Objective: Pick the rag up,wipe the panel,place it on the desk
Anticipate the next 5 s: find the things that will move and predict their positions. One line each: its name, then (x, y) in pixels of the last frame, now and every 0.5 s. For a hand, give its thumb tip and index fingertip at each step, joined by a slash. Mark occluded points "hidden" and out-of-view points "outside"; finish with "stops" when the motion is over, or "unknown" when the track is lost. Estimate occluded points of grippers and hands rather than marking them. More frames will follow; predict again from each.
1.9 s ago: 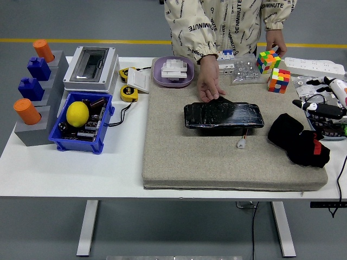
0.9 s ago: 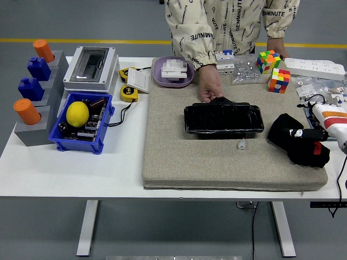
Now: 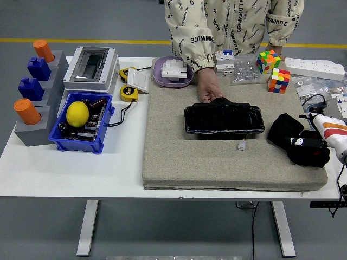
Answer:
black rag with red label: (299, 141) (299, 141) (298, 141) (300, 141) (303, 137) (301, 127) (292, 117) (281, 113) (269, 114) (253, 116) (233, 118)
robot hand: (284, 140)/(299, 116) (282, 142)/(297, 120) (280, 146)/(298, 127) (285, 146)/(300, 128) (290, 142)/(302, 125) (290, 133)/(299, 115) (282, 123)/(290, 105) (272, 120)/(281, 100) (259, 121)/(267, 101) (243, 125)/(250, 104) (224, 127)/(228, 105)

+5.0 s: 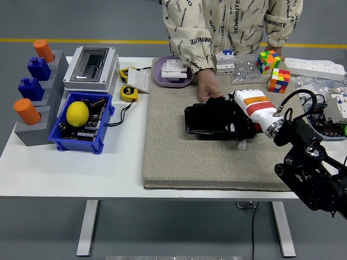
black rag with red label: (233, 118) (213, 122) (197, 127) (209, 126) (231, 121) (255, 116) (277, 113) (271, 111) (249, 110) (226, 114) (204, 121)
robot hand: (224, 127)/(228, 105) (204, 132)/(205, 110) (189, 137)/(188, 114) (201, 136)/(201, 112) (220, 129)/(222, 107) (244, 124)/(248, 104) (265, 119)/(271, 100) (259, 118)/(266, 98) (238, 118)/(242, 98) (215, 123)/(217, 102) (194, 131)/(193, 108)

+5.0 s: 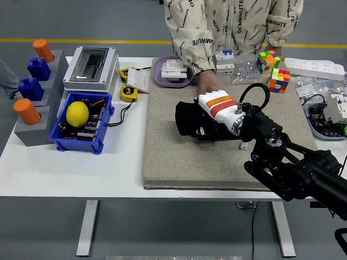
black rag with red label: (204, 121) (188, 127) (199, 121) (226, 115) (257, 112) (274, 113) (279, 113) (267, 111) (245, 110) (222, 113) (198, 119)
robot hand: (194, 131)/(193, 108) (179, 138)/(176, 114) (189, 132)/(188, 108) (214, 124)/(216, 102) (245, 119)/(249, 100) (262, 120)/(267, 100) (267, 120)/(271, 100) (257, 118)/(259, 97) (236, 118)/(237, 97) (214, 121)/(213, 100) (191, 129)/(186, 107)
human hand on the right: (268, 64)/(278, 68) (268, 64)/(278, 68) (268, 64)/(278, 68) (268, 64)/(278, 68) (268, 64)/(278, 68) (268, 61)/(280, 65) (276, 57)/(294, 61) (291, 57)/(307, 61) stops

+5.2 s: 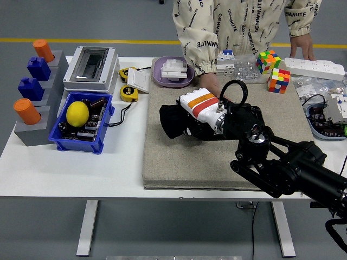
black rag with red label: (189, 122) (193, 123) (216, 118) (245, 116) (275, 116) (298, 123) (304, 124) (310, 130) (310, 140) (311, 142) (307, 142)
robot hand: (181, 132)/(175, 110) (186, 134)/(181, 111) (207, 129)/(205, 107) (234, 125)/(235, 104) (263, 125)/(266, 105) (288, 130)/(289, 109) (293, 130)/(296, 109) (297, 134)/(306, 115) (296, 145)/(306, 124) (297, 146)/(307, 126) (293, 144)/(307, 125)

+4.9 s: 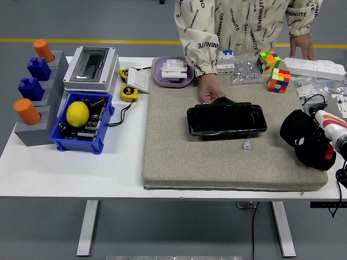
black rag with red label: (307, 140) (307, 149) (303, 154) (303, 152) (300, 153) (296, 154) stops
robot hand: (293, 142)/(307, 123) (293, 151)/(307, 132) (288, 155)/(303, 138) (288, 153)/(303, 135) (286, 152)/(300, 135) (282, 149)/(298, 133) (283, 145)/(296, 130) (286, 133)/(298, 116) (288, 117)/(304, 91) (288, 111)/(308, 83) (316, 82)/(332, 69)
human hand on the right: (291, 58)/(306, 61) (291, 58)/(306, 61) (289, 57)/(306, 61) (288, 57)/(306, 61) (287, 57)/(306, 61) (290, 57)/(308, 61) (302, 49)/(314, 54) (300, 41)/(304, 46) (271, 53)/(282, 70) (269, 82)/(284, 101) (279, 121)/(291, 125)

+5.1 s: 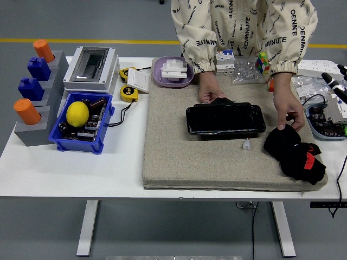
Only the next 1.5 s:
black rag with red label: (295, 154) (297, 143) stops
human hand on the right: (281, 129)/(293, 129) (280, 120)/(297, 125) (270, 124)/(293, 138) (273, 123)/(290, 139)

